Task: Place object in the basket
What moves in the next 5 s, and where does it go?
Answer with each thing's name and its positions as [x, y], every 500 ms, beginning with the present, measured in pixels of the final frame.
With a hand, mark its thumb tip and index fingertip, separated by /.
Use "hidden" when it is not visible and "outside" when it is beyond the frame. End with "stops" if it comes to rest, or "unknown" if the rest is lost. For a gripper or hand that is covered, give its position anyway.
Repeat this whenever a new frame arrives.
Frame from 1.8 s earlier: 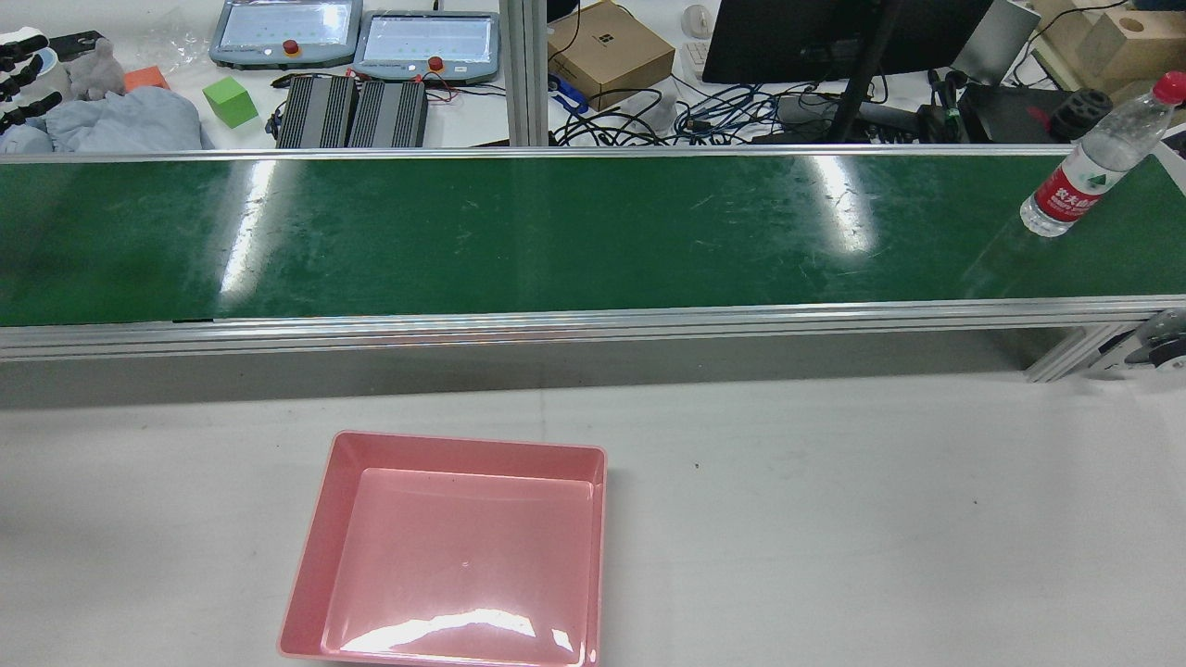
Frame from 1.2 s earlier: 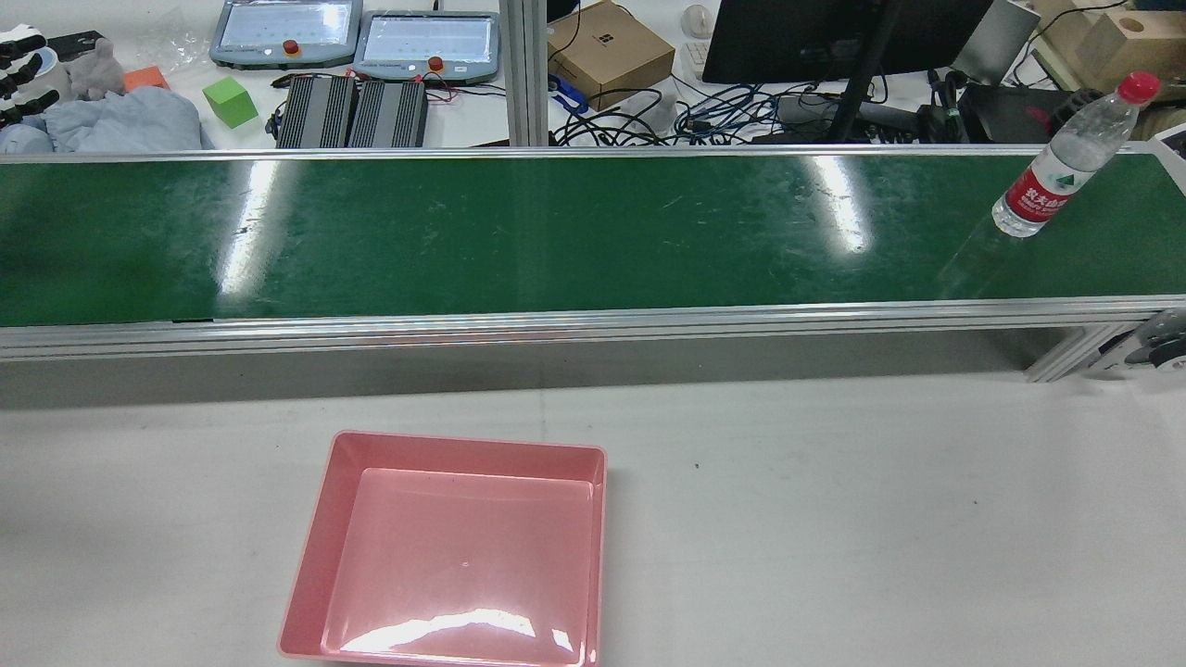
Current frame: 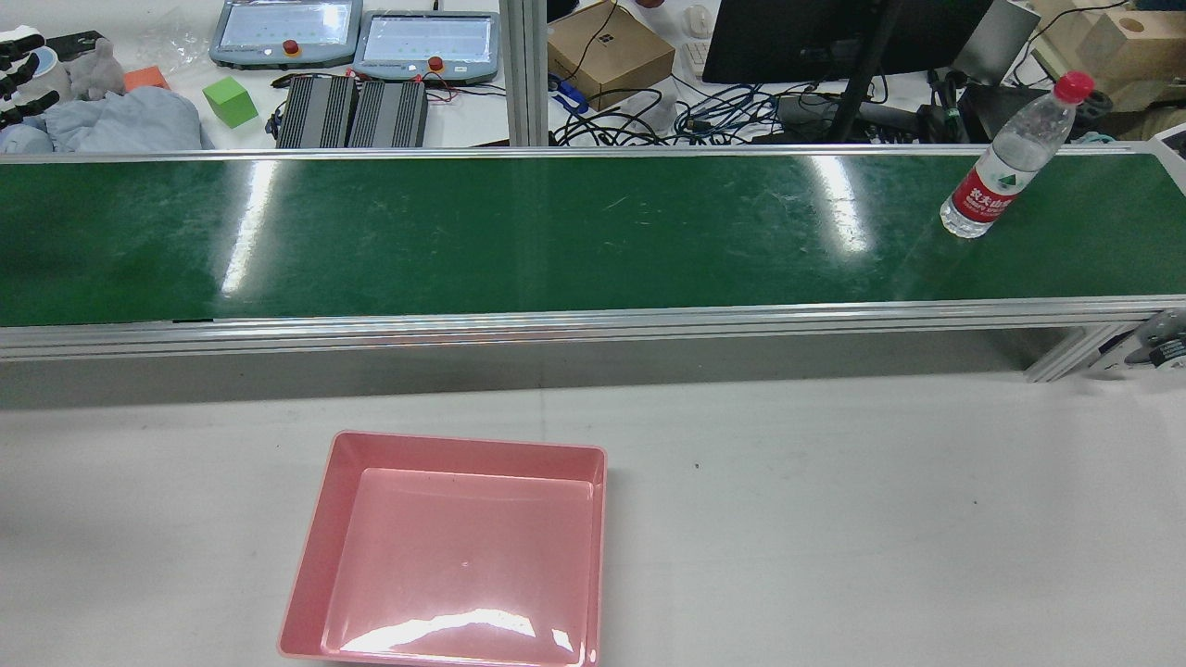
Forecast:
clear water bottle with red cap and label: [1012, 159] [989, 159] [963, 159] [935, 159] [909, 159] [882, 159] [854, 159] [827, 159] [800, 159] [772, 159] [743, 159]

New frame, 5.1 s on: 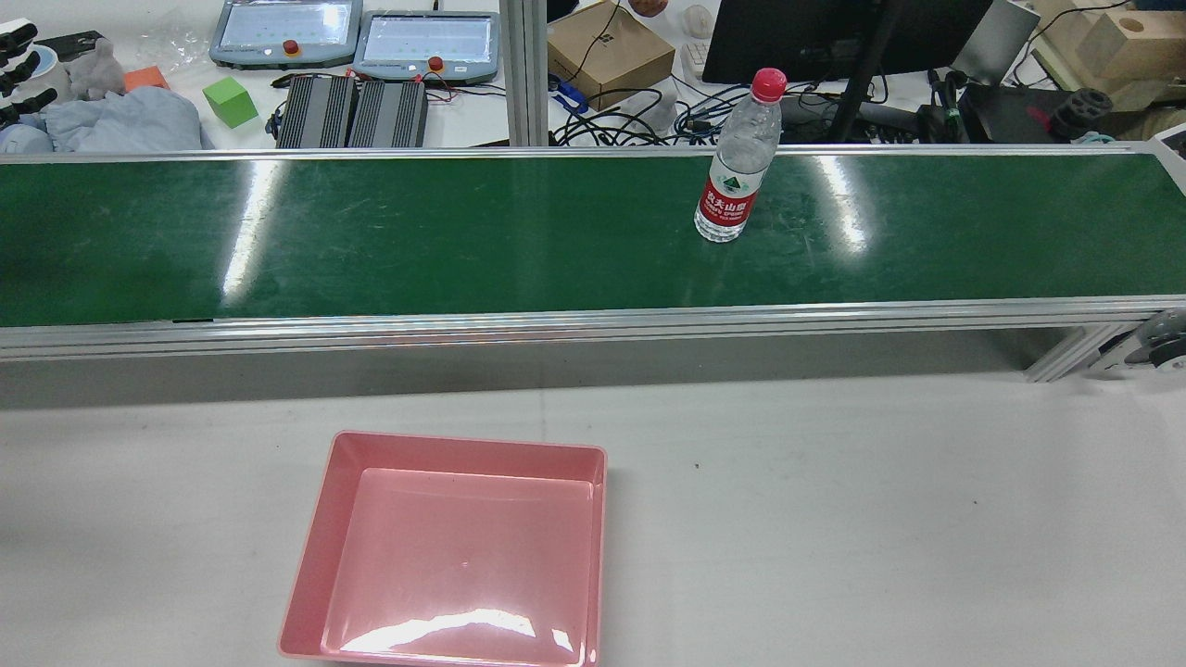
clear water bottle with red cap and label: [739, 159] [713, 159] [684, 159] [657, 159] [629, 159] [599, 159] [572, 159] [541, 159] [513, 159] [483, 159] [454, 159]
five-fingered robot hand: [0, 145]/[35, 30] [0, 145]/[33, 31] [0, 145]/[33, 33] [0, 145]/[32, 32] [0, 145]/[32, 30] [0, 145]/[32, 30] [0, 145]/[37, 31] [0, 145]/[35, 26] [2, 147]/[51, 29] [22, 162]/[91, 37] [98, 197]/[138, 58]

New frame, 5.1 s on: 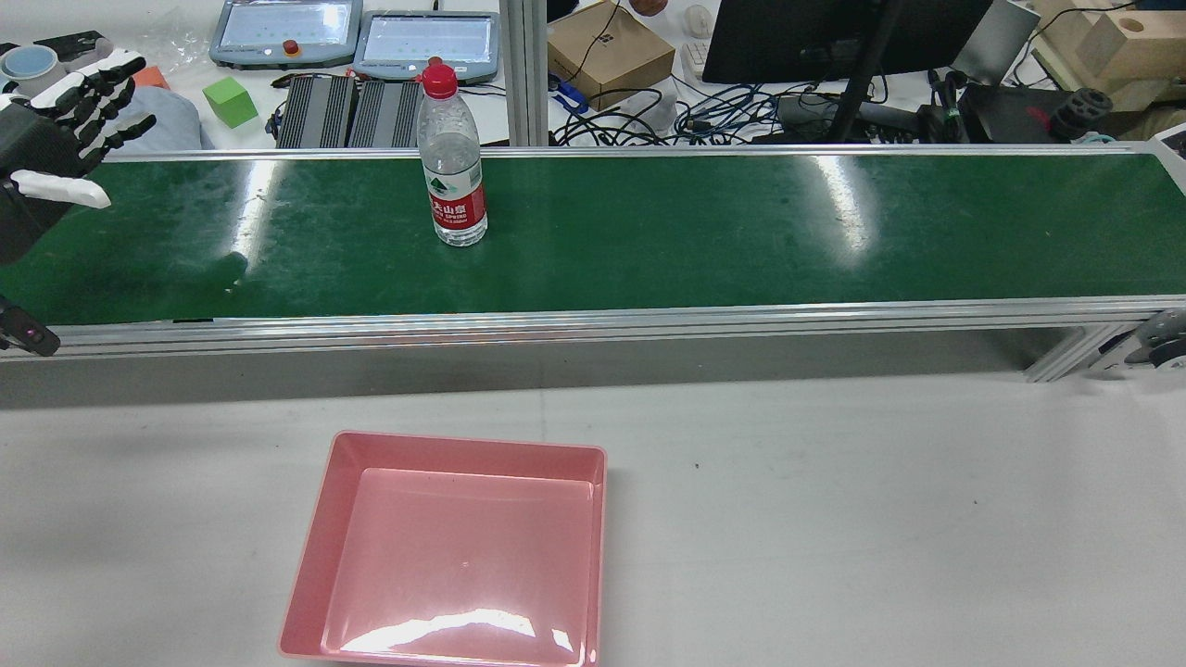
clear water bottle with red cap and label: [450, 159] [420, 159] [391, 159] [360, 159] [330, 159] [303, 157] [277, 155] [251, 149] [210, 143] [201, 144] [200, 243]
five-fingered robot hand: [107, 202]/[145, 61] [170, 223]/[209, 72] [217, 217]/[249, 74] [231, 219]/[268, 83] [245, 216]/[283, 86] [262, 203]/[294, 79] [278, 190]/[304, 72] [289, 167]/[308, 67] [234, 133]/[248, 84] [230, 135]/[260, 92] [244, 238]/[298, 195]

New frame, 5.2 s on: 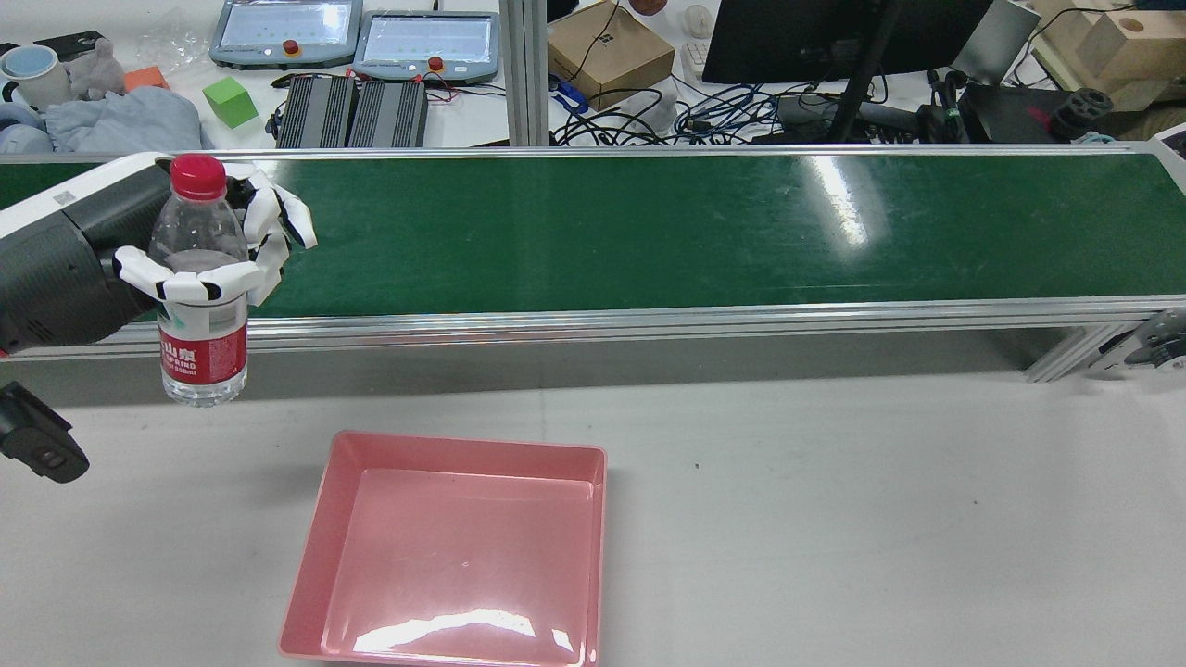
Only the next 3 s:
clear water bottle with red cap and label: [200, 285] [295, 404] [342, 468] [366, 487] [369, 523] stops
five-fingered robot hand: [250, 282]/[313, 239] [342, 421]/[401, 369] [390, 492]/[444, 425] [402, 528]/[474, 399] [345, 564]/[460, 390] [323, 556]/[446, 380] [271, 526]/[411, 352]

